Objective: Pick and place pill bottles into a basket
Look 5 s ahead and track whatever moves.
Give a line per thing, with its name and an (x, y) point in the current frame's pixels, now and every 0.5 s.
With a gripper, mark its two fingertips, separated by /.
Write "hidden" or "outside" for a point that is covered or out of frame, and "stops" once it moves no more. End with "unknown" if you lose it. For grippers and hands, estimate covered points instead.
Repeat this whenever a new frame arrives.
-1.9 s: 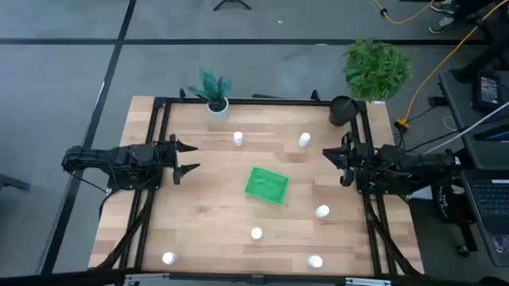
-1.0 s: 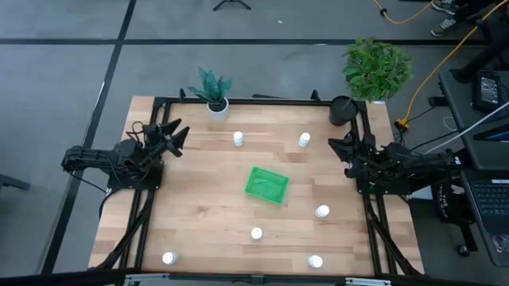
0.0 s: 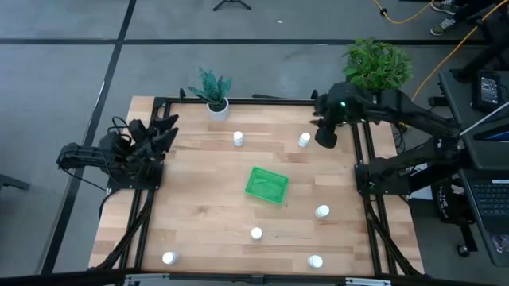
white pill bottle: (304, 140) (304, 140) (304, 140) (297, 141) (290, 142) (279, 144) (275, 175) hidden hidden hidden hidden
robot's left gripper: (181, 117)/(181, 129) (208, 127)/(214, 146) (208, 120)/(218, 139) (208, 118)/(218, 137) (208, 117)/(218, 137) (208, 120)/(218, 140) (210, 123)/(218, 144) (212, 127)/(219, 149) stops
robot's right gripper: (310, 124)/(312, 116) (304, 139)/(312, 123) (302, 147)/(310, 132) (301, 143)/(308, 132) (302, 143)/(305, 138) (281, 146)/(282, 139) (278, 177)/(280, 170) (274, 186)/(275, 179) (279, 188)/(281, 180) stops

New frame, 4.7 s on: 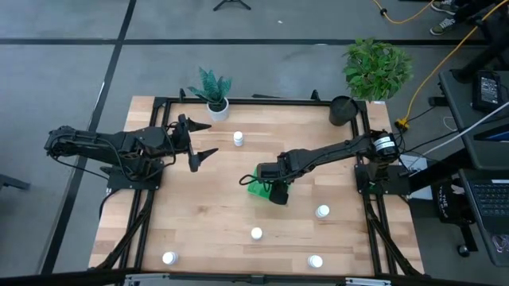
white pill bottle: (238, 138) (238, 138) (238, 138) (238, 138) (238, 138) (238, 138) (238, 138) (238, 138) (242, 147) (246, 158) (252, 166)
robot's left gripper: (212, 127)/(219, 149) (212, 127)/(219, 149) (212, 127)/(219, 149) (212, 127)/(219, 149) (219, 138)/(224, 158) (236, 126)/(241, 144) (236, 128)/(242, 143) (236, 134)/(240, 143) (246, 133)/(248, 140) (254, 150)/(253, 158) (252, 169)/(250, 177)
robot's right gripper: (277, 186)/(279, 179) (279, 186)/(281, 178) (281, 189)/(285, 178) (277, 185)/(281, 172) (295, 135)/(305, 123) (301, 142)/(308, 129) (303, 137)/(309, 123) (304, 135)/(311, 121) (304, 131)/(311, 118) (299, 127)/(307, 115) (297, 129)/(304, 118)

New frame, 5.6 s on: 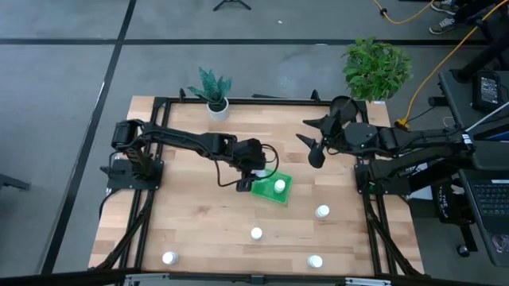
white pill bottle: (322, 211) (322, 211) (322, 211) (322, 211) (322, 211) (322, 211) (322, 211) hidden hidden (298, 199) (274, 180)
robot's left gripper: (261, 171)/(259, 179) (262, 177)/(261, 184) (262, 173)/(261, 182) (262, 169)/(260, 181) (262, 144)/(261, 159) (248, 114)/(253, 130) (252, 127)/(255, 143) (253, 133)/(255, 148) (253, 133)/(255, 148) (250, 123)/(254, 139) (247, 120)/(251, 135)
robot's right gripper: (296, 135)/(303, 122) (296, 136)/(302, 123) (296, 136)/(302, 123) (296, 138)/(302, 125) (315, 173)/(317, 160) (330, 211)/(333, 198) (321, 218)/(329, 202) (321, 219)/(329, 206) (318, 220)/(321, 213) (300, 203)/(302, 195) (277, 186)/(278, 177)

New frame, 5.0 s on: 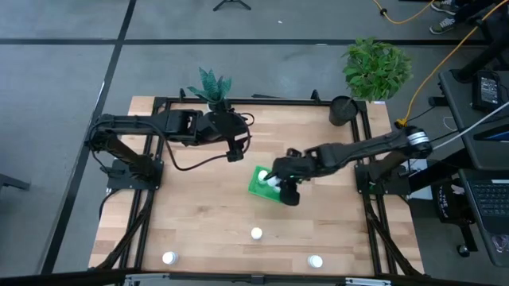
white pill bottle: (274, 180) (264, 185) (261, 186) hidden hidden hidden hidden hidden hidden hidden (272, 180)
robot's right gripper: (277, 186)/(278, 177) (267, 191)/(268, 183) (264, 191)/(265, 183) (265, 191)/(265, 183) (269, 191)/(270, 183) (272, 192)/(273, 184) (273, 190)/(274, 182) (272, 187)/(273, 180) (272, 187)/(274, 177) (272, 187)/(274, 175) (273, 185)/(276, 172)

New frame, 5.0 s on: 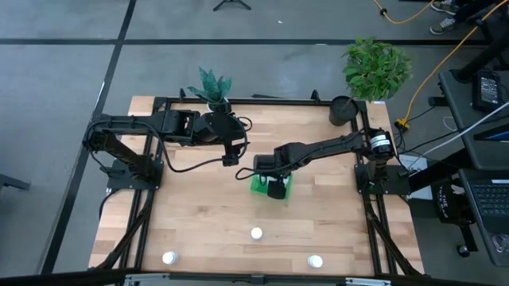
white pill bottle: (169, 258) (169, 258) (169, 258) (169, 258) hidden hidden (169, 258) (169, 258) (171, 257) (185, 250) (215, 219)
robot's left gripper: (246, 126)/(249, 142) (238, 119)/(241, 135) (210, 147)/(209, 163) (191, 202)/(196, 217) (169, 253)/(180, 263) (160, 248)/(171, 258) (163, 253)/(173, 264) (163, 248)/(171, 259) (168, 252)/(173, 259) (183, 244)/(188, 251) (210, 217)/(214, 225)
robot's right gripper: (273, 185)/(276, 172) (277, 169)/(280, 154) (317, 160)/(325, 147) (316, 156)/(321, 140) (320, 151)/(326, 136) (317, 153)/(323, 137) (315, 152)/(321, 136) (313, 150)/(319, 134) (307, 155)/(312, 138) stops

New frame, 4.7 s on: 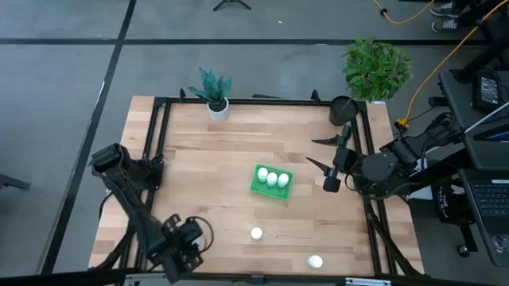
white pill bottle: (195, 241) (229, 204) (262, 177) (262, 183) (260, 182) (258, 183) (256, 183) stops
robot's left gripper: (193, 236)/(198, 244) (229, 201)/(233, 209) (262, 175)/(265, 183) (265, 180)/(266, 188) (260, 175)/(261, 183) (258, 181)/(260, 188) (255, 180)/(257, 188) (254, 180)/(256, 189) (256, 166)/(259, 176) (238, 150)/(241, 161) (232, 162)/(233, 172)
robot's right gripper: (306, 158)/(311, 141) (308, 160)/(312, 144) (320, 153)/(324, 137) (332, 144)/(337, 128) (331, 143)/(337, 127) (331, 143)/(337, 127) (331, 143)/(337, 127) (332, 143)/(337, 127) (328, 158)/(330, 142) (324, 215)/(323, 202) (312, 265)/(317, 254)

